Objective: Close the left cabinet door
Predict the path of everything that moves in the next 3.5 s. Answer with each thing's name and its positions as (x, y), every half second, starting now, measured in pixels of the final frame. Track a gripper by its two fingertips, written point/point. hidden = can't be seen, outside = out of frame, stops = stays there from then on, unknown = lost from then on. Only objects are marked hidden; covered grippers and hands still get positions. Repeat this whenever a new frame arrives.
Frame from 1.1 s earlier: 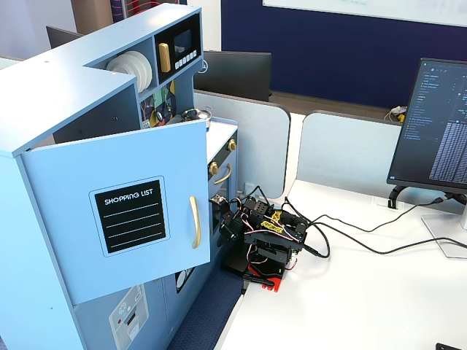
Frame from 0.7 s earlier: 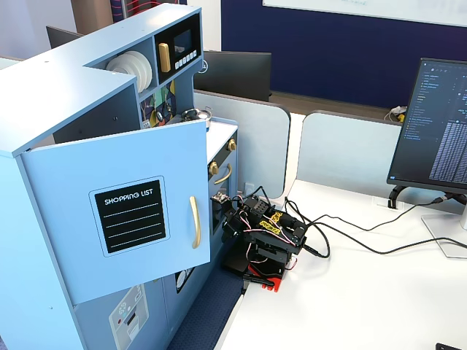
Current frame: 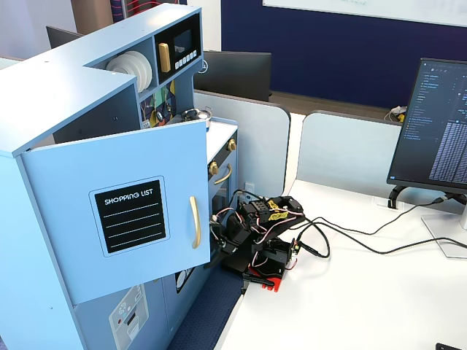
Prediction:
blue cabinet door with shopping list: (125, 209) (125, 209) (125, 208) (123, 206) (108, 193) (94, 188) stops
black robot gripper: (200, 261)/(205, 268) (215, 288)/(224, 293) (214, 293)/(224, 301) (190, 285)/(197, 294) (150, 245)/(157, 254) (151, 233)/(155, 243) (208, 237)/(210, 244) (218, 242)/(221, 248)

